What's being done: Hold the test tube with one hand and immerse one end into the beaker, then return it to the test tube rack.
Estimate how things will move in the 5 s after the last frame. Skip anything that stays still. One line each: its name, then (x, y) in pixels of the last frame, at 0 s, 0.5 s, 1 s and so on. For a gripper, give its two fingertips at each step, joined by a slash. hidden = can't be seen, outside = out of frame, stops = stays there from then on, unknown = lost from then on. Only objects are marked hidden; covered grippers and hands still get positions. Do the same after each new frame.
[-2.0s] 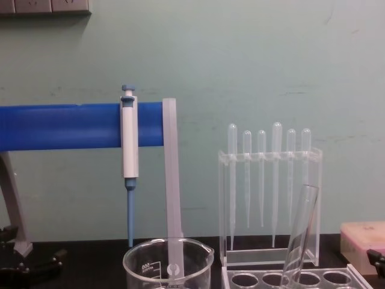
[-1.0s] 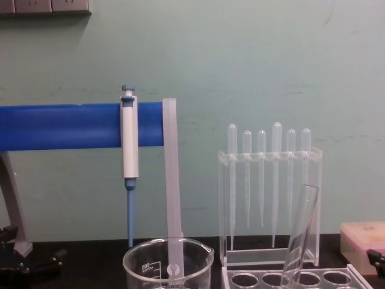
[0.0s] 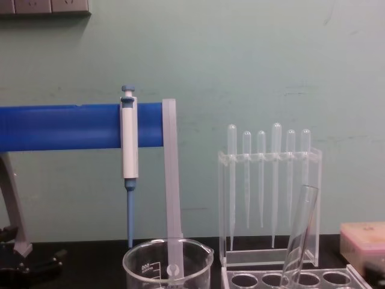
glass test tube: (295, 258) (295, 258) (295, 258) (295, 258) (295, 256) (292, 232) (281, 185) (256, 148) (215, 178) (175, 209) (170, 247)
robot's right gripper: (366, 271)/outside (289, 221)/(336, 211) (268, 216)/(312, 218) (275, 218)/(300, 219) (283, 213)/(294, 213) (278, 184)/(290, 182) (265, 133)/(275, 131) (233, 82)/(243, 81) (161, 98)/(173, 96) (145, 157)/(157, 153) (148, 209)/(160, 203)

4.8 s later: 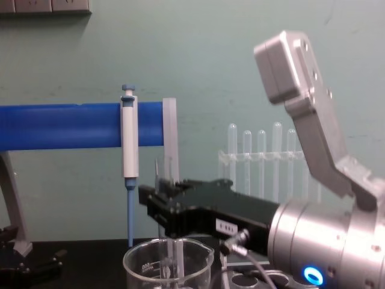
glass test tube: (168, 238) (172, 260) (170, 254) (169, 249) stops
robot's right gripper: (146, 193)/(158, 187) (151, 220)/(163, 214) (149, 217)/(161, 210) (147, 207)/(160, 201) stops

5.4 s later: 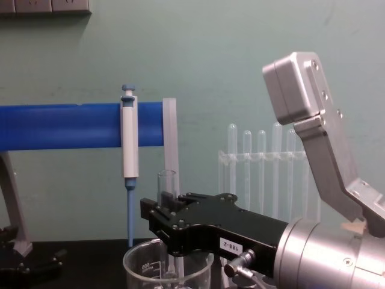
glass test tube: (169, 249) (169, 249) (169, 249) (169, 249) (169, 249) (169, 249) (169, 249) (168, 246) (169, 212) (176, 149) (205, 138)
robot's right gripper: (147, 207)/(160, 201) (147, 207)/(160, 201) (147, 207)/(160, 201) (147, 207)/(160, 201) (147, 207)/(160, 201) (147, 207)/(160, 201) (147, 207)/(160, 201) (148, 207)/(160, 201) (144, 169)/(156, 164) (151, 92)/(164, 90) (194, 72)/(207, 70)

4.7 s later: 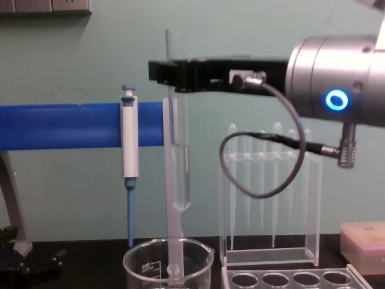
glass test tube: (179, 120) (222, 149) (266, 178) (275, 197) (277, 209) (277, 222) (277, 225) (277, 225) (279, 235) (280, 247) (277, 256)
robot's right gripper: (157, 71)/(170, 69) (233, 84)/(245, 81) (256, 130)/(268, 127) (255, 151)/(267, 148) (255, 160)/(267, 157) (257, 176)/(269, 173) (256, 179)/(268, 175) (256, 178)/(268, 175) (256, 187)/(268, 183) (259, 207)/(271, 203) (261, 216)/(274, 212)

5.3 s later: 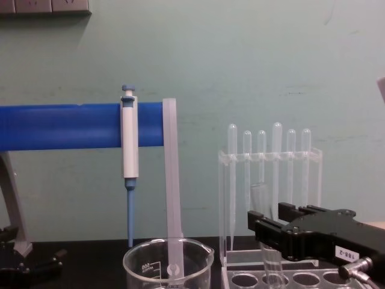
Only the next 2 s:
robot's right gripper: (254, 220)/(280, 211) (251, 198)/(302, 183) (348, 189)/outside (379, 240)/outside (372, 233)/outside

